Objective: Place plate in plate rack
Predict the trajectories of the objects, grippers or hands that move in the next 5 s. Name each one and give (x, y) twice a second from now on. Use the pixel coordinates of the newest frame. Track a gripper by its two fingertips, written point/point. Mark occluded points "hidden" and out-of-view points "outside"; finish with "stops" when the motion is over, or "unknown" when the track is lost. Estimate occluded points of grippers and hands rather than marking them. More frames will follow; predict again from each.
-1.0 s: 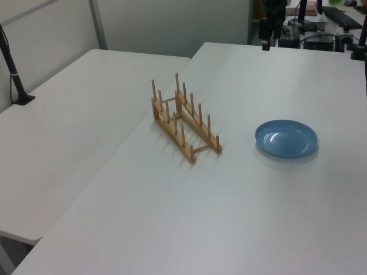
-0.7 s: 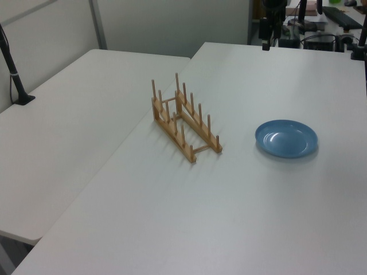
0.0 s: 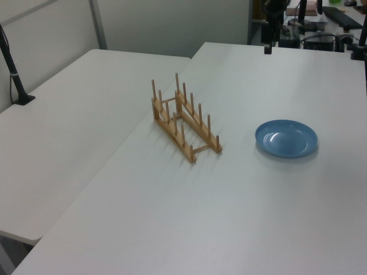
blue plate: (286, 139) (286, 139) (286, 139) (286, 136) (284, 132) (257, 111) (223, 75) (188, 54) (181, 70) (178, 79) (179, 90)
gripper: (276, 42)/(268, 54) (275, 70)/(276, 82) (284, 109)/(287, 117) (285, 120)/(287, 124) (279, 115)/(280, 116) (258, 89)/(258, 90) (234, 56)/(234, 57) (207, 38)/(207, 38) (200, 50)/(199, 51) (199, 58)/(198, 59) (198, 69)/(197, 70)

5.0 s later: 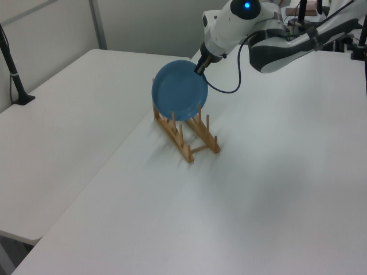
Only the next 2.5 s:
blue plate: (179, 91) (182, 100) stops
gripper: (198, 69)/(197, 70) (204, 63)/(193, 77) (206, 62)/(191, 79) (226, 67)/(209, 81) (260, 57)/(251, 70) (280, 38)/(274, 50)

